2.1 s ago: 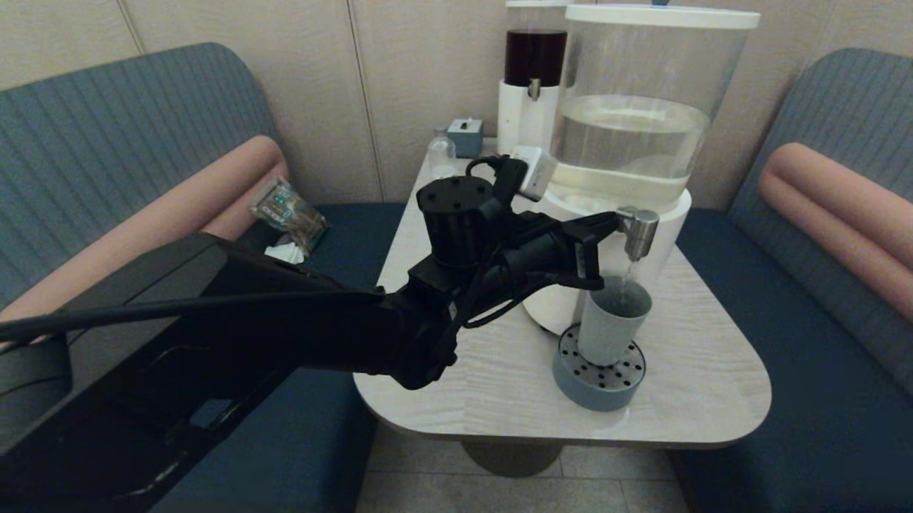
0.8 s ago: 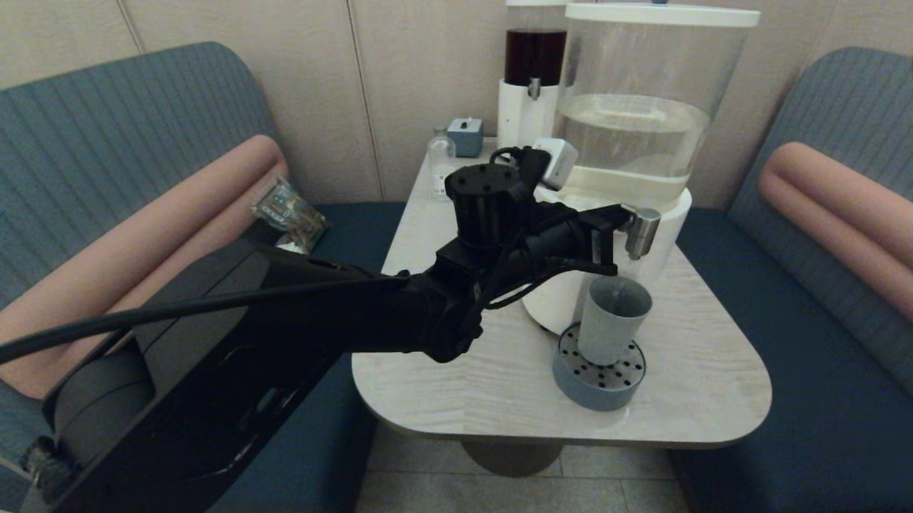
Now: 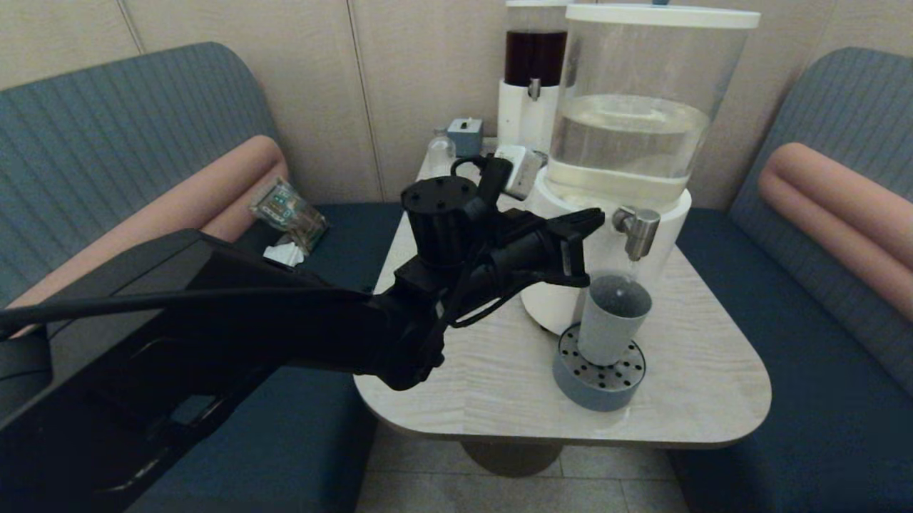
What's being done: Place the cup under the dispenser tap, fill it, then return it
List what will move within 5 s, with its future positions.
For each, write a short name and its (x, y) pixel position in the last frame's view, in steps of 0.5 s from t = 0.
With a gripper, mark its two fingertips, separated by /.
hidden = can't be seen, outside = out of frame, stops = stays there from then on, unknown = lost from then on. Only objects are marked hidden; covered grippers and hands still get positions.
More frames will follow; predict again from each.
robot's left gripper: (599, 211)/(600, 212) (605, 207)/(607, 207) (626, 225)/(628, 226) (625, 214)/(627, 214) (622, 199)/(623, 199) (624, 203)/(625, 204) (627, 206)/(628, 207) (631, 207)/(632, 208) (631, 200)/(633, 200) (604, 187)/(605, 187) (444, 163)/(446, 163)

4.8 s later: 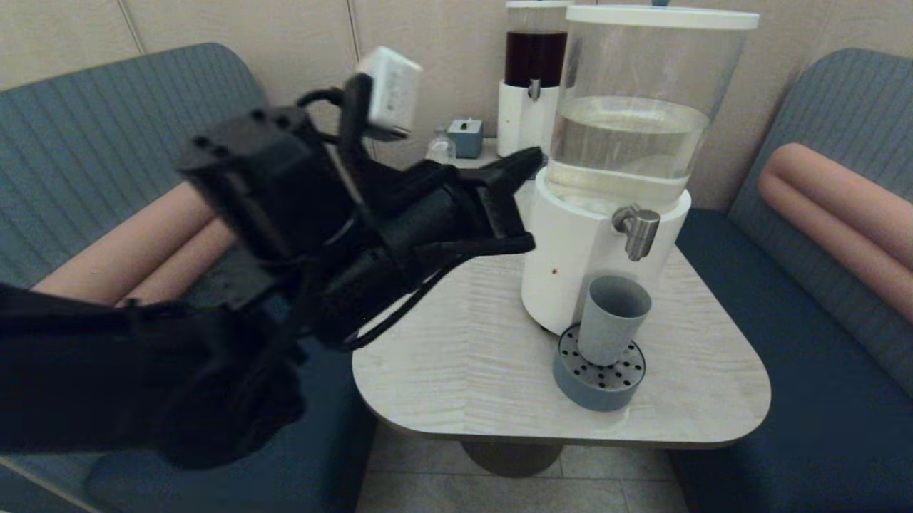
robot's left gripper: (535, 154)/(536, 154) (353, 258)/(354, 259) (376, 385)/(383, 402) (431, 350)/(464, 412) (507, 306)/(548, 368) (546, 330)/(588, 393) (564, 315)/(611, 371) (568, 303)/(621, 353) (580, 304)/(637, 352) (581, 296)/(640, 339) (583, 292)/(642, 333)

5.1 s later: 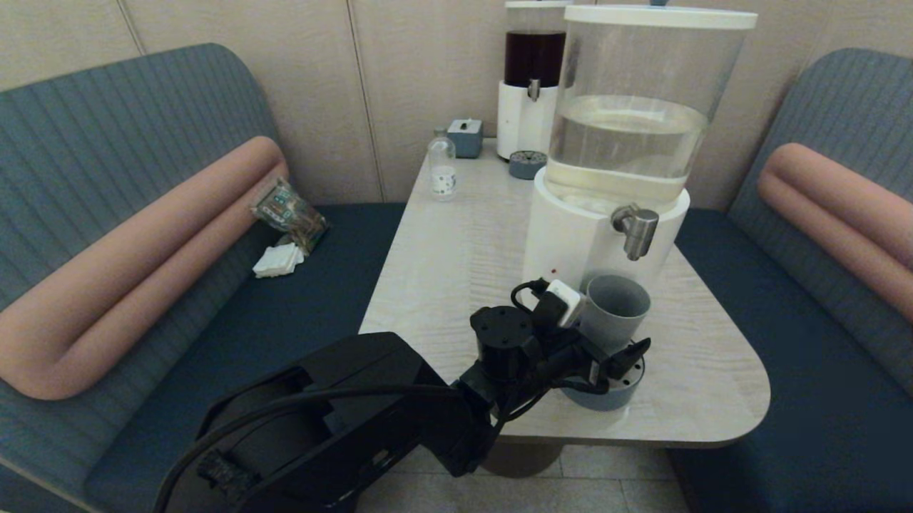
gray cup: (613, 321) (605, 309) (605, 313) (538, 293) (461, 269) (408, 251) (413, 258) (417, 269) stops
robot's left gripper: (583, 292)/(641, 333) (594, 294)/(630, 319) (594, 297)/(630, 323) (553, 301)/(590, 327) (452, 266)/(483, 281) (402, 241)/(430, 251) (407, 248)/(434, 258) (412, 260)/(437, 270) (408, 262)/(441, 274) (400, 269)/(440, 283) (374, 288)/(420, 307)

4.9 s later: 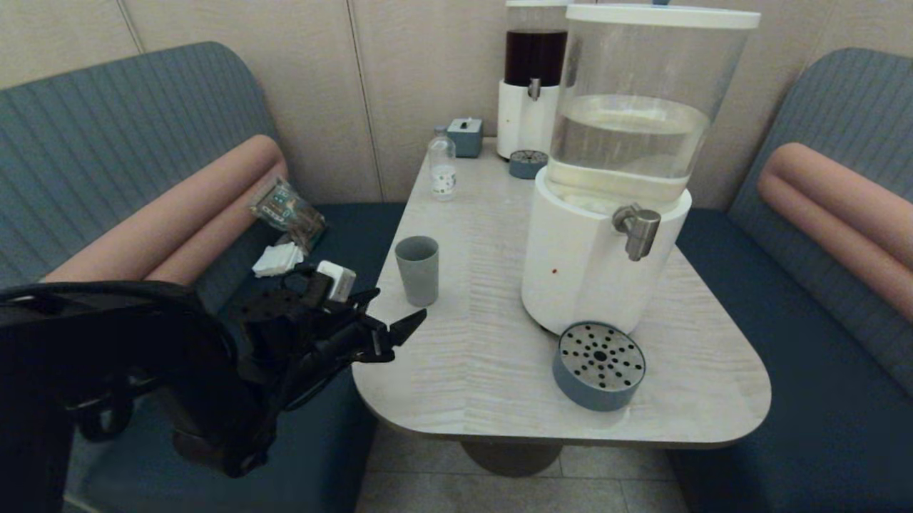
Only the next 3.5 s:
robot's left gripper: (378, 289)/(424, 308) (331, 264)/(357, 275) (119, 235)/(120, 235) outside outside outside outside outside

